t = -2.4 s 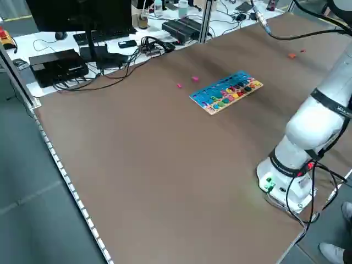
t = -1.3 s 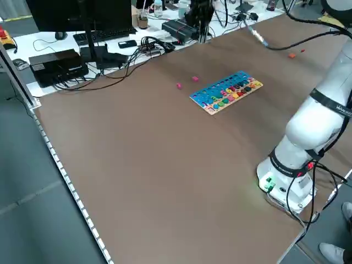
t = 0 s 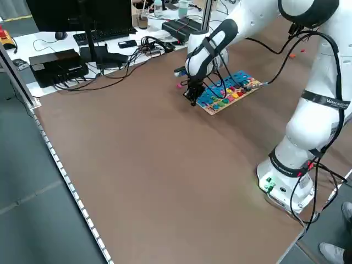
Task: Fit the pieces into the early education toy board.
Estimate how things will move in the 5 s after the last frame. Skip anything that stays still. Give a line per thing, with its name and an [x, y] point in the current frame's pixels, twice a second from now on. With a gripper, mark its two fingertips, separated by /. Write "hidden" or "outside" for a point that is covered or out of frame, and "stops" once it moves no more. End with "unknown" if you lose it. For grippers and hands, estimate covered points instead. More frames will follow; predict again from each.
colorful wooden puzzle board: [227, 92] [227, 92] [228, 91] [230, 90] [236, 86] [244, 82] [251, 78] [256, 76] [260, 73] [263, 71] [264, 70]
left gripper: [193, 106]/[195, 104] [196, 107]/[198, 106] [199, 106]/[201, 105] [201, 105]/[204, 104] [209, 101]/[212, 100] [219, 96]/[221, 95] [228, 91]/[230, 90] [235, 89]/[237, 88] [239, 86]/[241, 85] [242, 83]/[245, 82] [230, 76]/[233, 75]
right gripper: [288, 40]/[292, 40] [285, 38]/[289, 38] [282, 44]/[287, 45] [279, 51]/[284, 51] [282, 53]/[286, 53] [285, 54]/[290, 53] [289, 54]/[294, 53] [291, 55]/[296, 54] [291, 56]/[295, 55] stops

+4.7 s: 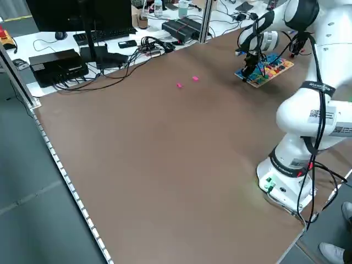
pink rectangular piece: [195, 79] [195, 79] [195, 79] [195, 79] [195, 79] [196, 79] [196, 79] [198, 77] [202, 71] [229, 72] [251, 80]
left gripper: [244, 82]/[246, 81] [221, 72]/[224, 71] [205, 69]/[209, 67] [196, 76]/[203, 73] [192, 81]/[199, 77] [193, 81]/[199, 77] [194, 82]/[198, 78] [196, 79]/[200, 76] [200, 73]/[204, 70] [227, 74]/[230, 71] [249, 82]/[252, 80]

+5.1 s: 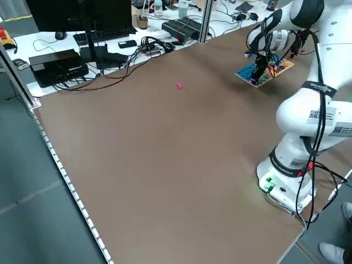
red-orange block piece: [291, 56] [292, 55] [294, 53] hidden hidden hidden hidden [282, 58] stops
right gripper: [290, 58]/[293, 57] [291, 56]/[294, 55] [292, 55]/[295, 54] [287, 55]/[290, 54] [283, 56]/[286, 55] [281, 57]/[285, 56] [281, 58]/[284, 57] [280, 59]/[284, 58] stops

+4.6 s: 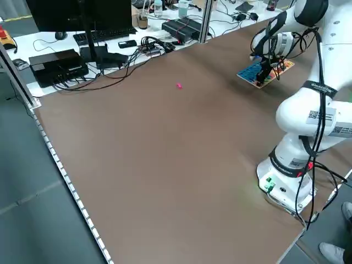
left gripper: [258, 86]/[262, 83] [258, 86]/[262, 83] [258, 85]/[263, 82] [254, 79]/[258, 76] [248, 72]/[253, 70] [230, 68]/[235, 65] [209, 65]/[215, 62] [190, 64]/[197, 60] [182, 69]/[189, 66] [178, 76]/[185, 72] [177, 82]/[184, 78]

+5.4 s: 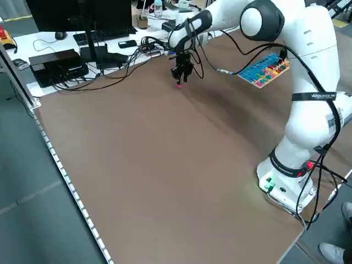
narrow pink number piece: [179, 85] [179, 85] [179, 85] [179, 86] [179, 86] [187, 79] [197, 70] [206, 62] [237, 60] [250, 67] [253, 73]
left gripper: [178, 85]/[185, 82] [177, 86]/[184, 84] [177, 88]/[183, 86] [178, 88]/[183, 86] [179, 89]/[182, 87] [186, 82]/[189, 80] [196, 73]/[199, 71] [206, 64]/[209, 62] [235, 62]/[239, 60] [249, 69]/[252, 67] [252, 75]/[255, 73]
right gripper: [279, 62]/[281, 62] [279, 62]/[281, 62] [279, 63]/[281, 62] [279, 63]/[281, 62] [279, 63]/[281, 62] [279, 63]/[282, 62] [280, 62]/[282, 62] [281, 62]/[283, 62] [282, 57]/[284, 57] [283, 49]/[286, 48] outside

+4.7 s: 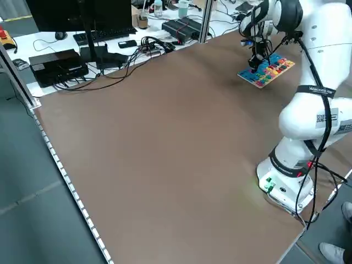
narrow pink number piece: [254, 71] [253, 75] [254, 77] stops
left gripper: [252, 73]/[256, 71] [252, 77]/[255, 75] [252, 79]/[256, 77] [253, 81]/[257, 79] [254, 81]/[257, 79] [254, 81]/[257, 79] [254, 81]/[257, 80] [253, 82]/[257, 80] [253, 82]/[257, 80] [253, 82]/[257, 80] [248, 71]/[253, 68]
right gripper: [284, 45]/[287, 45] outside outside outside outside outside outside outside outside outside [301, 52]/[306, 51]

